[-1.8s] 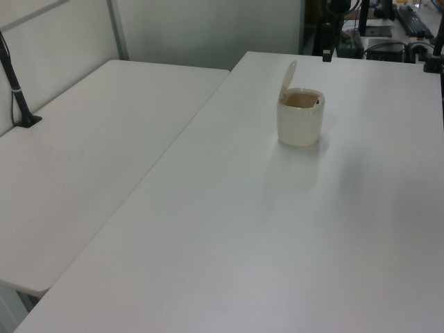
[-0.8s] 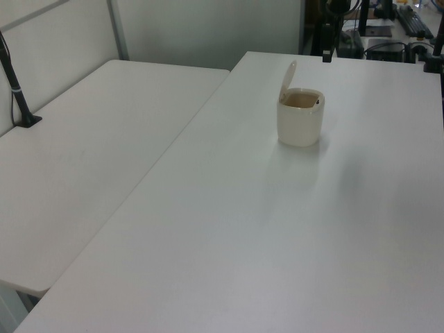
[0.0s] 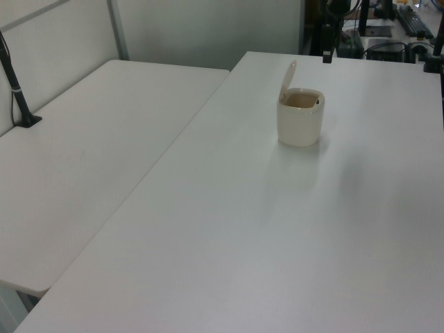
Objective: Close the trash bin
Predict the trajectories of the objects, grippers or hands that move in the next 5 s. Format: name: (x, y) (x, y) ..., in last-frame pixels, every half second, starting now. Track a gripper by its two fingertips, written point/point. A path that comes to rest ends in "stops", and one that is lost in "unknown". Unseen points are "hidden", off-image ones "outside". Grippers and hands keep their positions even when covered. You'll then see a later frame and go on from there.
gripper: (335, 48)/(328, 63) (337, 53)/(330, 68) (337, 53)/(330, 68) (337, 53)/(330, 68) (338, 53)/(331, 69) (344, 59)/(338, 75) stops

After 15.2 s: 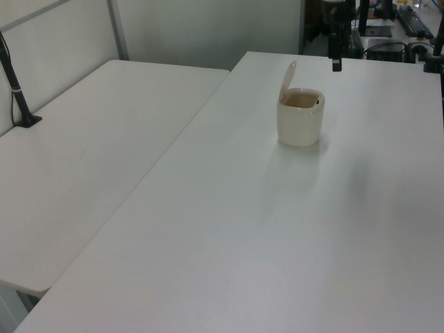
gripper: (344, 56)/(337, 71) (345, 55)/(337, 71) (342, 46)/(334, 61) (340, 41)/(332, 56) (335, 45)/(330, 52) (316, 46)/(316, 46) (290, 44)/(290, 44) (283, 60)/(283, 60) (295, 71)/(295, 71) (306, 85)/(306, 85) (307, 94)/(306, 94)

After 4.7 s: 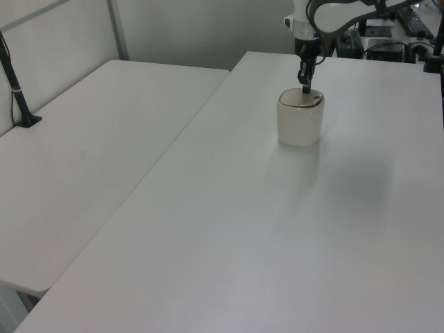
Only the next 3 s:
gripper: (307, 92)/(307, 92) (306, 94)/(306, 94) (313, 90)/(313, 91) (311, 98)/(311, 99) (309, 98)/(309, 98) (304, 79)/(303, 80) (322, 61)/(321, 63)

